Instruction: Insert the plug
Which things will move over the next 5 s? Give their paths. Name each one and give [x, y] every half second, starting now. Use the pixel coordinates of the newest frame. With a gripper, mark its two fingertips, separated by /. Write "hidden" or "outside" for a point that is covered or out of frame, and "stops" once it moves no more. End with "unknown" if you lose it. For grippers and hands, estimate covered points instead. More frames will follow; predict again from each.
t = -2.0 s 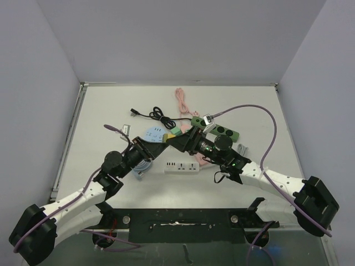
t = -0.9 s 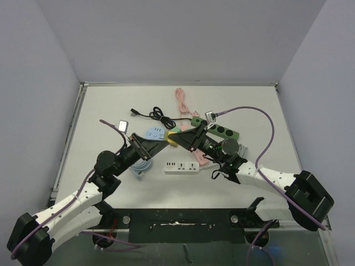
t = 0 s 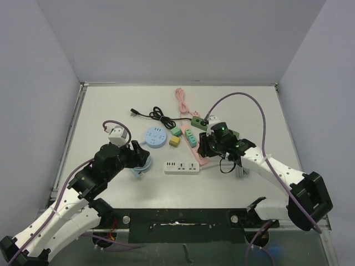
robot's left gripper: [138, 152]/[149, 152] [139, 154]/[150, 155] [140, 155]/[150, 156] [140, 155]/[150, 156] [139, 155]/[150, 156] [139, 156]/[150, 157] [139, 156]/[150, 157] [141, 157]/[152, 158] [150, 155]/[159, 156] [158, 155]/[166, 155] [163, 153]/[171, 150]
robot's right gripper: [198, 151]/[202, 150] [196, 152]/[200, 151] [195, 150]/[199, 148] [194, 148]/[198, 146] [193, 148]/[197, 147] [191, 150]/[195, 149] [192, 150]/[203, 147] [219, 146]/[231, 147] [222, 154]/[235, 156] [222, 153]/[232, 155] [196, 142]/[207, 139]

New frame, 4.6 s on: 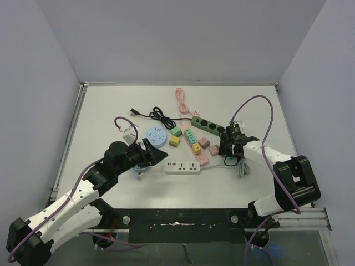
teal plug adapter: [229, 157] hidden hidden hidden [170, 148] [169, 145] [167, 140] [166, 139] [166, 139] [182, 130] [208, 116]
robot's left gripper: [159, 155]/[167, 154] [164, 151]/[172, 148] [165, 150]/[172, 147] [168, 151]/[172, 150] [170, 153]/[172, 153] [165, 144]/[166, 144] [165, 140]/[165, 141] [163, 139]/[163, 140] [163, 139]/[163, 141] [146, 139]/[155, 139] [135, 146]/[147, 146]
robot's right gripper: [222, 153]/[232, 154] [188, 144]/[198, 140] [169, 157]/[176, 148] [167, 160]/[173, 151] [165, 160]/[173, 147] [179, 140]/[187, 134] [165, 144]/[166, 141] [165, 141]/[165, 139] [166, 138]/[166, 137] [182, 127]/[185, 125] [206, 115]/[209, 113]

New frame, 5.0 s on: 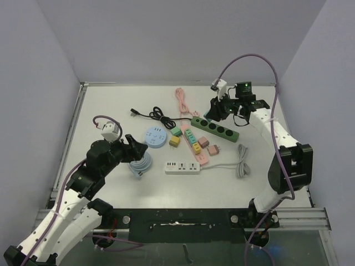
robot's right gripper: [206, 115]/[209, 113] [204, 120]/[206, 117] [202, 121]/[203, 118] [201, 121]/[203, 118] [200, 123]/[202, 120] [200, 122]/[202, 119] [201, 123]/[207, 115] [203, 125]/[206, 120] [204, 125]/[206, 123] stops

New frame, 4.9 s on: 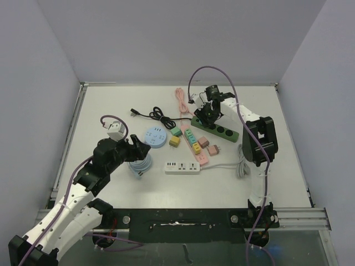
robot's right gripper: [203, 127]/[206, 124] [200, 128]/[206, 122] [202, 125]/[205, 122] [203, 126]/[205, 123] [203, 129]/[205, 126] [200, 129]/[208, 123] [216, 122]/[227, 119] [226, 126]/[236, 127] [223, 133]/[230, 135] [223, 135]/[232, 138] [209, 136]/[222, 137]

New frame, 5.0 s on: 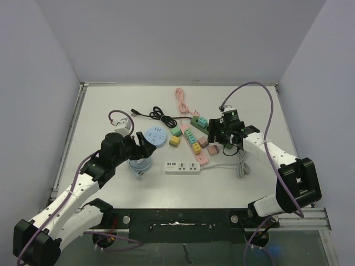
pink plug adapter: [214, 150] hidden hidden [210, 141] [193, 139] [187, 138] [186, 138] [181, 137] [182, 138] [182, 139] [194, 133]
robot's left gripper: [145, 148]/[155, 147] [145, 148]/[156, 147] [145, 148]/[156, 147] [149, 140]/[159, 141] [170, 130]/[178, 140] [184, 134]/[188, 147] [185, 136]/[187, 144] [180, 134]/[184, 141] [180, 138]/[184, 144] [180, 139]/[184, 145] [174, 129]/[184, 138]
robot's right gripper: [208, 138]/[221, 139] [208, 154]/[219, 153] [209, 151]/[217, 150] [206, 137]/[213, 138] [191, 137]/[192, 140] [186, 138]/[185, 142] [184, 139]/[185, 144] [183, 134]/[191, 136] [180, 139]/[186, 140] [178, 141]/[182, 141] [193, 129]/[196, 129]

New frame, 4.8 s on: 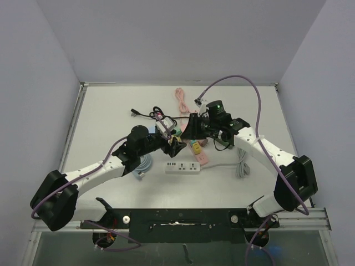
pink plug adapter: [185, 137] [216, 124] [219, 122] hidden hidden hidden hidden [211, 127] [211, 127] hidden hidden
robot's left gripper: [178, 132]/[186, 143] [158, 133]/[170, 137] [146, 142]/[159, 145] [144, 142]/[157, 146] [144, 144]/[157, 148] stops
robot's right gripper: [182, 137]/[185, 137] [214, 123]/[217, 121] [216, 125]/[218, 123] [208, 129]/[210, 126] [209, 129]/[211, 127] [210, 124]/[212, 122] [208, 126]/[209, 124] [208, 126]/[209, 124] [208, 128]/[210, 125] stops

